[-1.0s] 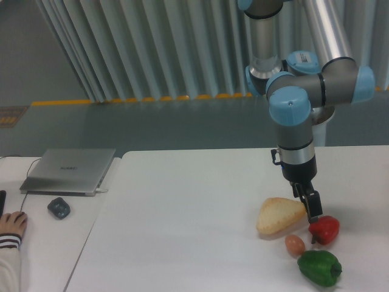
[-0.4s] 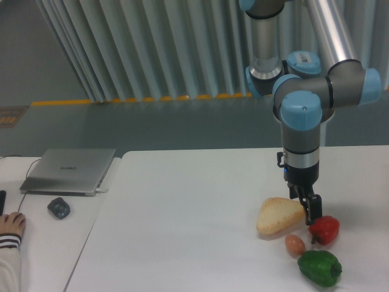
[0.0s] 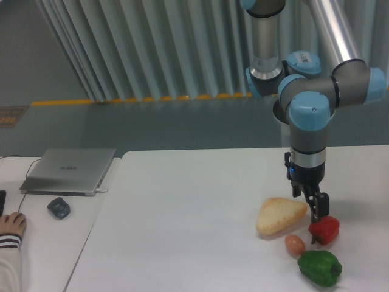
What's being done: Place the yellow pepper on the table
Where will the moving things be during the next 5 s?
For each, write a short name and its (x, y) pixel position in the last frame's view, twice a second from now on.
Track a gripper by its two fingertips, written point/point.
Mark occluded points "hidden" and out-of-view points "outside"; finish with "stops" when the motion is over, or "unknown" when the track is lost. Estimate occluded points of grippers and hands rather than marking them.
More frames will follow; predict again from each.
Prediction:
gripper: (316, 220)/(299, 197) (330, 220)/(309, 198) (369, 218)/(344, 196) outside outside outside outside outside outside outside outside

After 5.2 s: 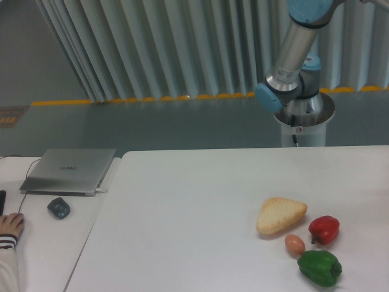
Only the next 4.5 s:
yellow bell pepper: hidden hidden hidden (366, 201) (361, 215) (360, 223) (355, 231) (356, 235) stops
gripper: outside outside outside (369, 210)/(353, 200) (374, 221)/(358, 213) (370, 230)/(352, 224) (362, 236)/(345, 229) (372, 237)/(337, 223) (375, 234)/(342, 217) (373, 225)/(349, 201)

